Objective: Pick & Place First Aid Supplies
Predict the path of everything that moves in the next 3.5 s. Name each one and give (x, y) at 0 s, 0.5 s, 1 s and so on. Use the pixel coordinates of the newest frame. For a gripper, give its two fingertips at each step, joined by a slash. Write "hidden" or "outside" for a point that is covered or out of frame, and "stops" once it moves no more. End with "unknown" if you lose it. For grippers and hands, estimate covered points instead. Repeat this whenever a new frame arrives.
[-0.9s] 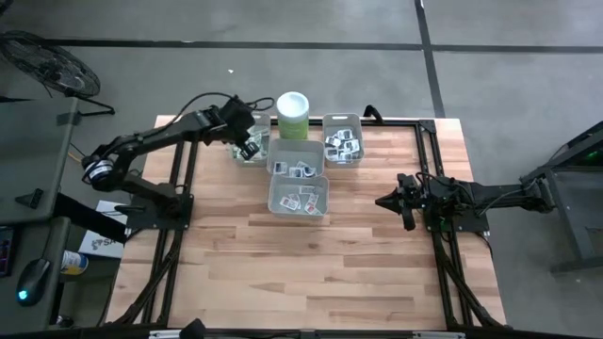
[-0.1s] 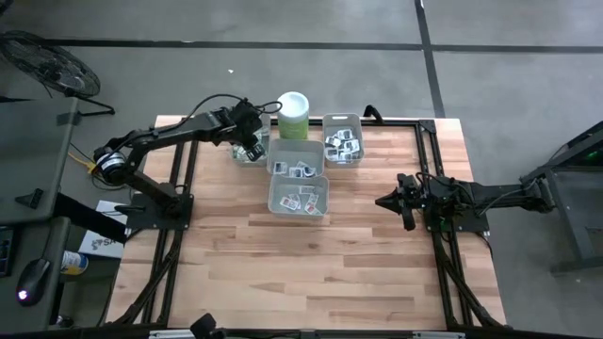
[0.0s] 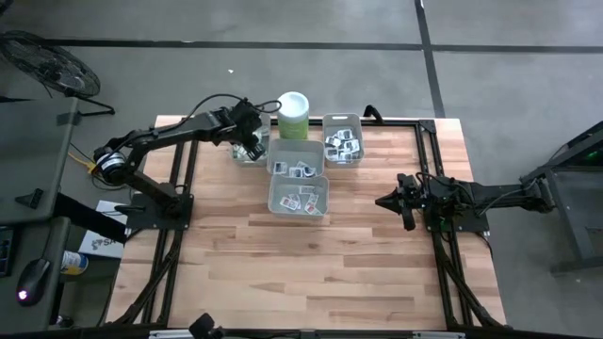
robot's left gripper: (251, 135)/(255, 140) (266, 152)/(271, 157) (291, 185)/(294, 193) (266, 175)/(269, 182) (242, 180)/(244, 187) (238, 182)/(238, 189) stops

